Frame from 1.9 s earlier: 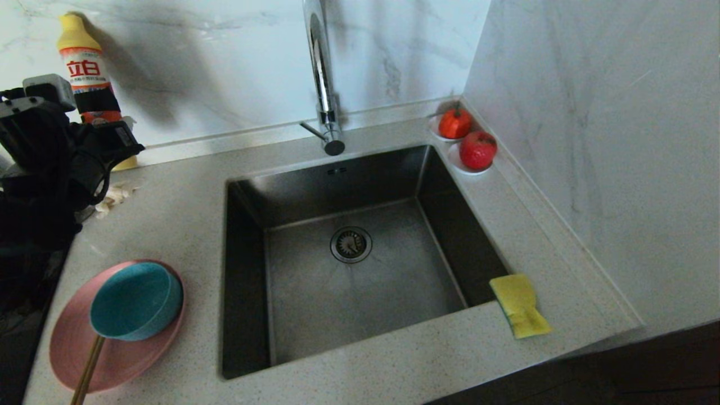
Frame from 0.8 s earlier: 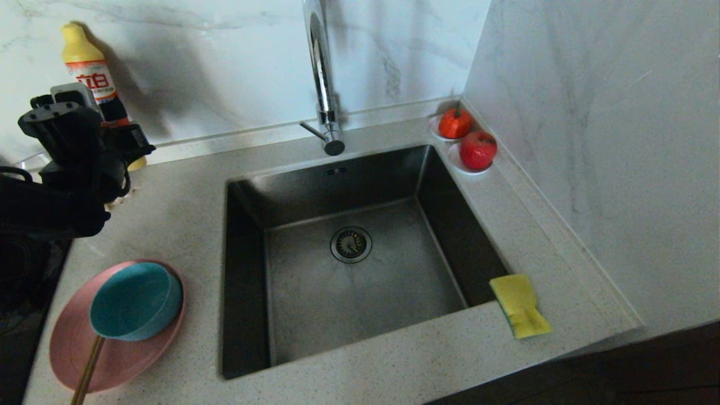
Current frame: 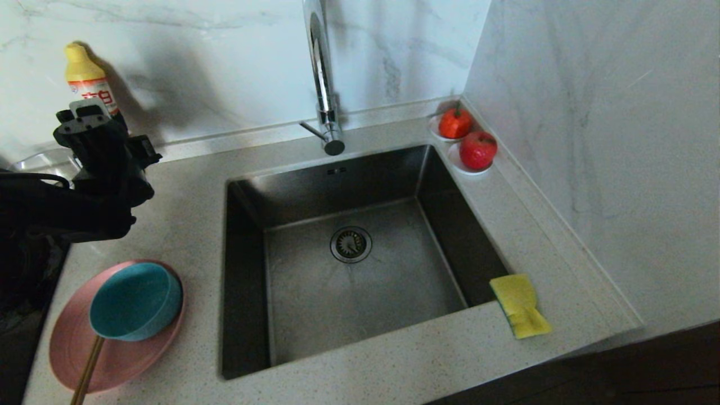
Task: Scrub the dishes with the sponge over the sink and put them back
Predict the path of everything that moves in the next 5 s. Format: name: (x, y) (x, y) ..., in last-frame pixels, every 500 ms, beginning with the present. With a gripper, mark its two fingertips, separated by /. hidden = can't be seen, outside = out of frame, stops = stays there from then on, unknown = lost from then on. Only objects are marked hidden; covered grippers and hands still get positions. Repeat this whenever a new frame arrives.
yellow dish soap bottle: (108, 116) (110, 119) (113, 122) (116, 125) (119, 128) (119, 130) (122, 130) (101, 132) (109, 158) (114, 173) (114, 173)
robot's left gripper: (103, 140)/(132, 135) (109, 142)/(138, 135) (123, 147)/(149, 138) (125, 150)/(151, 140) (118, 151)/(145, 141) (117, 155)/(143, 146) (115, 158)/(148, 146) (101, 155)/(148, 138) (101, 157)/(152, 138) stops

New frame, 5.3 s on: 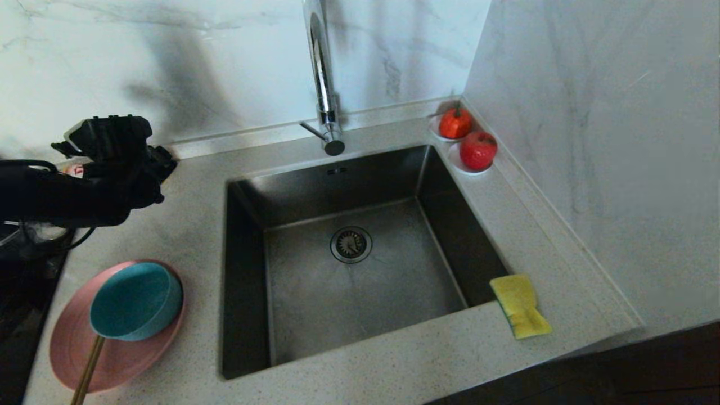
robot's left gripper: (119, 184)/(162, 153) (129, 180)/(157, 138) (116, 168)/(138, 121) (122, 166)/(132, 115) (138, 204)/(161, 158) (123, 202)/(158, 159) (108, 190)/(142, 144) (112, 154)/(120, 99) (116, 157)/(111, 102) (111, 179)/(102, 127) (128, 192)/(115, 143)

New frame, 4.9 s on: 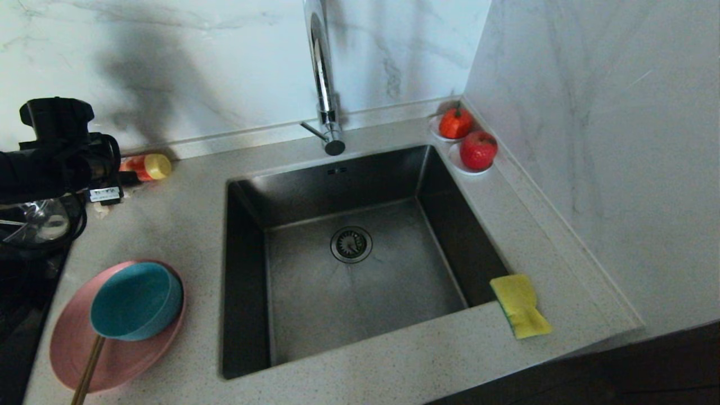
yellow dish soap bottle: (114, 173) (115, 173) (117, 170) (115, 168) (114, 167) (112, 165) (111, 162) (110, 159) (113, 158) (128, 158) (122, 143)
robot's left gripper: (124, 192)/(111, 143) (132, 185)/(116, 137) (140, 180)/(122, 134) (142, 180)/(123, 135) (145, 176)/(126, 131) (145, 171)/(125, 126) (143, 169)/(123, 125) (137, 160)/(127, 136) (150, 162)/(144, 141) (161, 163)/(159, 142) (154, 153)/(155, 131)

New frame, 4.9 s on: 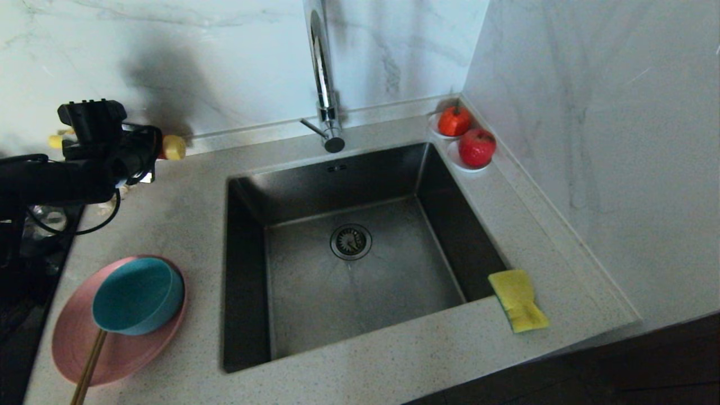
yellow dish soap bottle: (122, 145) (123, 130) (118, 117) (113, 104) (116, 107) (121, 112) (130, 118) (132, 119) (135, 121) (132, 121) (129, 120)
robot's left gripper: (155, 154)/(155, 132) (158, 144)/(163, 123) (143, 129)/(157, 112) (137, 131)/(157, 120) (135, 140)/(158, 131) (136, 137)/(159, 129) (142, 145)/(166, 139) (143, 144)/(166, 139) (143, 145)/(167, 141) (137, 145)/(162, 140) (137, 143)/(161, 136)

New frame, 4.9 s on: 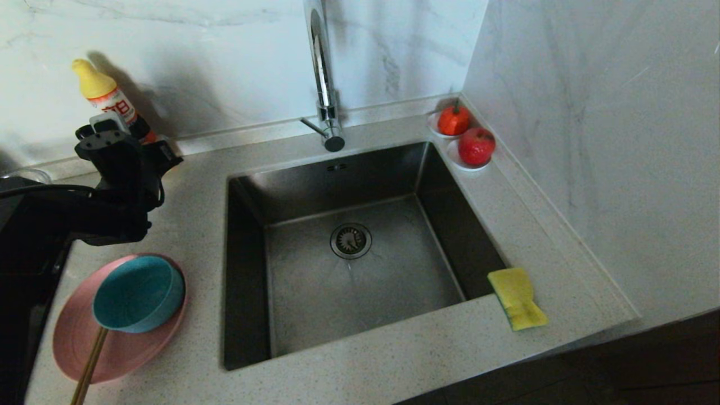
robot's left gripper: (137, 143)/(161, 136) (139, 144)/(163, 137) (138, 143)/(170, 135) (134, 146)/(176, 135) (123, 136)/(171, 123) (97, 101)/(152, 87) (63, 68)/(126, 51) outside outside outside (20, 59)/(21, 59)

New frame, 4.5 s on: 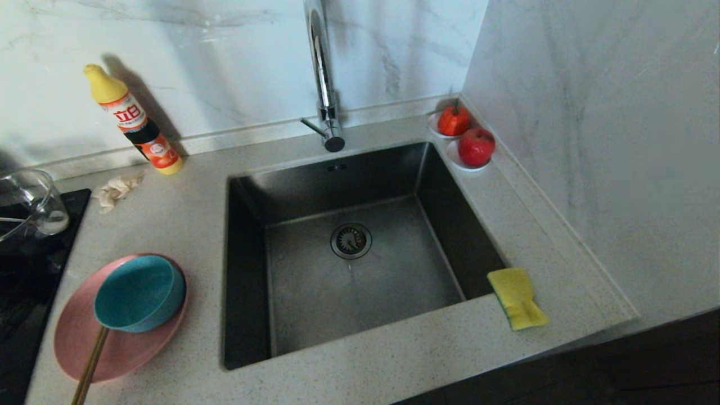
robot's left gripper: outside (16, 58)/(17, 58) (121, 91)/(122, 91) (213, 135)/(213, 134) (263, 128)/(263, 128) (293, 129)/(293, 129) (296, 120)/(296, 119) (294, 108)/(294, 108) (298, 111)/(298, 111) stops

